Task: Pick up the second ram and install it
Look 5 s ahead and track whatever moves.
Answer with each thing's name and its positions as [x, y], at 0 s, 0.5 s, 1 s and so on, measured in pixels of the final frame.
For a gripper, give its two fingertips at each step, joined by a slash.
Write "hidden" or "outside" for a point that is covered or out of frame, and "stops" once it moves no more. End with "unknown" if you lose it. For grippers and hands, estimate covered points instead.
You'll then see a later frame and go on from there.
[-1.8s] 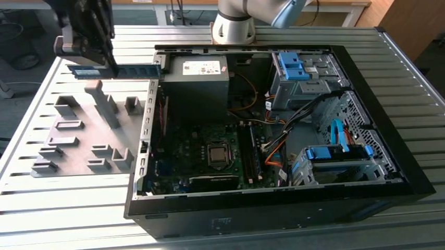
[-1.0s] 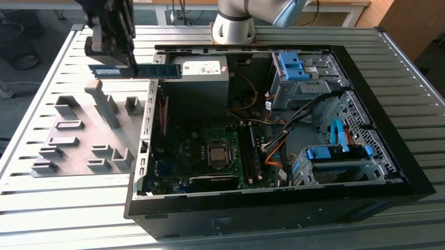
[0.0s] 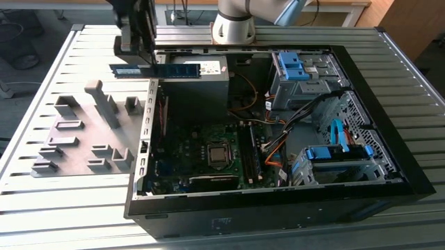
blue RAM stick: [156, 71] [162, 71] [168, 71] [174, 70] [180, 70] [183, 70] [184, 70] [184, 70] [187, 70] [191, 70] [197, 70]
gripper: [153, 75]/[153, 77] [161, 75]/[161, 77] [167, 75]/[167, 77] [172, 75]/[172, 77] [176, 75]/[176, 77] [179, 75]/[179, 77] [180, 75]/[180, 77] [180, 75]/[180, 77] [181, 75]/[181, 77] [186, 75]/[186, 76] [192, 74]/[192, 76]

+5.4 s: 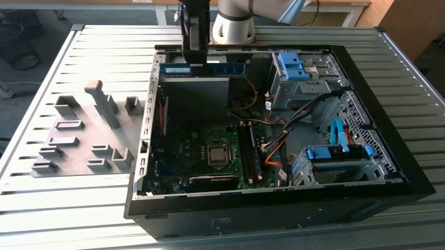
blue RAM stick: [203, 70] [214, 70] [225, 69] [229, 69] stops
gripper: [198, 74]/[198, 76] [206, 74]/[206, 76] [219, 74]/[219, 76] [224, 74]/[224, 76] stops

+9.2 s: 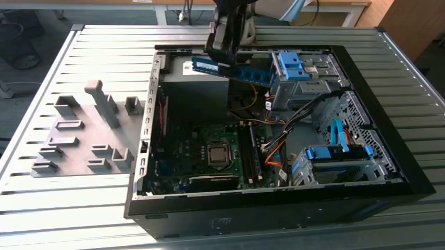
blue RAM stick: [232, 72] [232, 72] [233, 73] [233, 74] [234, 75] [234, 76] [234, 77] [234, 78] [235, 79] [238, 79] [239, 80]

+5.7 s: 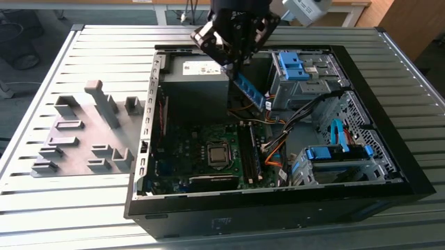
blue RAM stick: [240, 82] [239, 83] [239, 85] [239, 86] [238, 87] [237, 88] [236, 89] stops

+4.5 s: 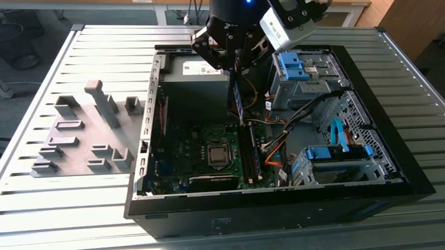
blue RAM stick: [236, 92] [236, 92] [236, 93] [236, 94] [236, 94] [236, 95] [236, 95] [236, 96] [236, 98] [236, 99] [236, 101]
gripper: [235, 86]/[232, 86] [235, 86]/[232, 87] [235, 87]/[232, 87] [235, 88]/[232, 88] [235, 88]/[232, 88] [234, 89]/[232, 89] [234, 89]/[232, 89] [234, 89]/[232, 90] [234, 91]/[232, 91] [234, 91]/[232, 91] [234, 95]/[231, 95]

